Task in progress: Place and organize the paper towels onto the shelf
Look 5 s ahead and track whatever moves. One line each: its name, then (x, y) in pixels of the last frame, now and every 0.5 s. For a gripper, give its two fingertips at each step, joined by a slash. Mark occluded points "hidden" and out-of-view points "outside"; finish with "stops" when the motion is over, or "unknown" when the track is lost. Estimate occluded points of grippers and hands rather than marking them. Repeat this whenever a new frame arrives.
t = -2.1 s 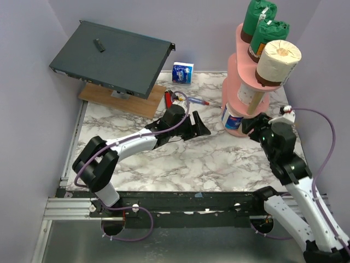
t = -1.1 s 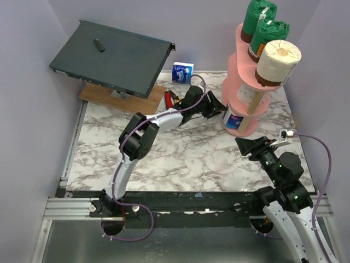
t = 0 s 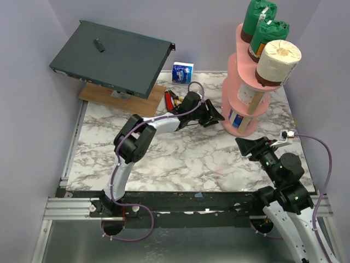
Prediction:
white dotted paper roll: (250, 93) (250, 93) (250, 93) (250, 93) (250, 93) (250, 93) (252, 93) (258, 95) stops
robot's left gripper: (217, 123)/(223, 118) (196, 106)/(206, 104) (183, 99)/(195, 100) (178, 110)/(192, 113) (159, 134)/(173, 135) (142, 147)/(155, 147) (139, 150)/(152, 150) (135, 149)/(148, 149) (138, 148)/(152, 148) stops
robot's right gripper: (237, 138)/(244, 140) (233, 139)/(239, 140) (228, 141)/(235, 142) (222, 141)/(229, 143) (197, 150)/(205, 150) (179, 119)/(190, 121) (182, 92)/(193, 97) (189, 74)/(201, 82) (184, 75)/(195, 82) (182, 71)/(194, 77) (181, 76)/(189, 80)

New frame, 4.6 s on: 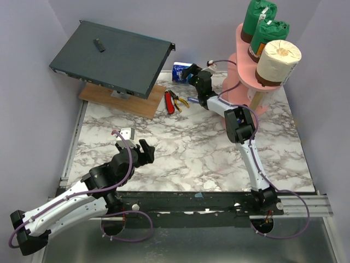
blue-wrapped paper roll: (183, 73) (181, 72) (181, 75) (180, 83) (183, 91) (185, 92) (184, 93) (184, 94) (184, 96) (184, 101) (183, 116)
robot's left gripper: (140, 148)/(153, 147) (140, 148)/(154, 147) (140, 148)/(154, 148) (139, 148)/(153, 147) (138, 149)/(151, 149) (141, 153)/(153, 151) (141, 153)/(153, 152) stops
robot's right gripper: (182, 71)/(193, 77) (182, 77)/(188, 80) (184, 80)/(187, 81) (184, 84)/(186, 84) (186, 96)/(186, 96) (180, 95)/(195, 98) (181, 88)/(196, 94) (177, 69)/(194, 71) (176, 86)/(192, 85) (176, 94)/(192, 91) (175, 111)/(190, 109)

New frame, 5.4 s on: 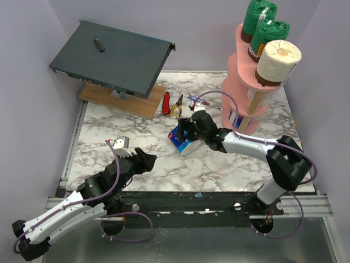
blue-wrapped paper roll: (184, 140) (189, 143) (193, 146) (193, 146) (193, 146) (192, 147) (192, 150) (190, 150) (191, 158) (192, 167) (193, 175)
robot's left gripper: (144, 157)/(155, 156) (148, 160)/(160, 159) (150, 160)/(162, 160) (151, 160)/(163, 160) (151, 160)/(164, 160) (151, 160)/(164, 159) (151, 160)/(163, 159) (150, 159)/(162, 158) (155, 154)/(169, 154) (166, 151)/(179, 152) (175, 157)/(185, 158)
robot's right gripper: (177, 134)/(192, 131) (181, 142)/(197, 138) (182, 142)/(199, 136) (187, 143)/(204, 136) (186, 143)/(202, 135) (184, 147)/(200, 140) (187, 149)/(200, 143) (190, 149)/(201, 144) (190, 151)/(199, 145) (194, 162)/(203, 156) (195, 161)/(205, 155)

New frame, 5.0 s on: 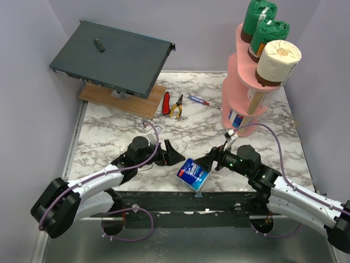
blue-wrapped paper roll: (193, 175) (194, 173) (197, 174) (200, 175) (204, 176) (198, 162) (182, 149) (179, 143) stops
robot's left gripper: (175, 157)/(185, 158) (182, 164)/(189, 165) (186, 168)/(192, 169) (192, 171)/(196, 171) (196, 171)/(198, 171) (191, 164)/(192, 165) (177, 148)/(179, 148) (180, 141)/(182, 142) (181, 137)/(191, 142) (158, 131)/(177, 135) (138, 157)/(155, 155)
robot's right gripper: (195, 161)/(205, 155) (201, 163)/(210, 159) (201, 164)/(210, 161) (200, 165)/(210, 161) (200, 165)/(210, 161) (203, 156)/(212, 151) (205, 155)/(217, 150) (206, 156)/(220, 156) (207, 155)/(222, 156) (200, 146)/(216, 144) (172, 145)/(188, 136)

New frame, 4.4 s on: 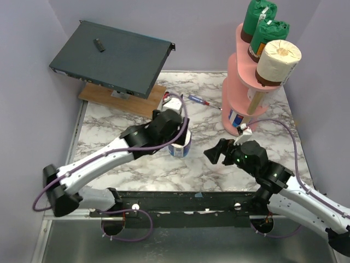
blue-wrapped paper roll: (179, 144) (179, 144) (179, 144) (179, 144) (179, 144) (179, 144) (194, 126) (206, 107) (214, 94) (216, 96) (217, 98)
robot's left gripper: (166, 129)/(184, 134) (139, 155)/(157, 154) (137, 158)/(153, 154) (136, 160)/(151, 156) (136, 161)/(151, 157) (136, 161)/(151, 158) (137, 162)/(152, 158) (140, 162)/(155, 159) (143, 162)/(158, 159) stops
robot's right gripper: (205, 151)/(220, 150) (175, 144)/(192, 136) (167, 145)/(180, 137) (165, 145)/(177, 137) (168, 143)/(178, 137) (171, 142)/(177, 138) (182, 126)/(188, 123) (195, 96)/(201, 95) (204, 91)/(210, 90) (209, 90)/(215, 90) (213, 91)/(218, 90)

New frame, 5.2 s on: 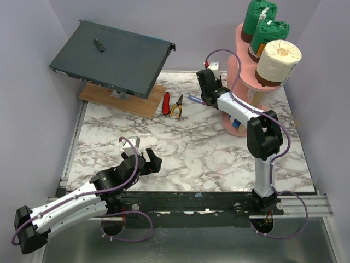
robot's left gripper: (145, 161)/(161, 160) (146, 161)/(161, 160) (146, 162)/(162, 160) (148, 162)/(164, 160) (149, 160)/(165, 159) (157, 151)/(174, 150) (164, 143)/(181, 141) (174, 133)/(190, 129) (183, 125)/(198, 120) (183, 123)/(197, 117) (180, 127)/(193, 120)
robot's right gripper: (215, 91)/(220, 91) (214, 92)/(224, 91) (212, 91)/(225, 91) (210, 87)/(225, 87) (200, 88)/(215, 87) (198, 92)/(216, 92) (224, 116)/(241, 120) (239, 135)/(252, 143) (244, 138)/(257, 148) (243, 140)/(258, 151) (241, 119)/(258, 126)

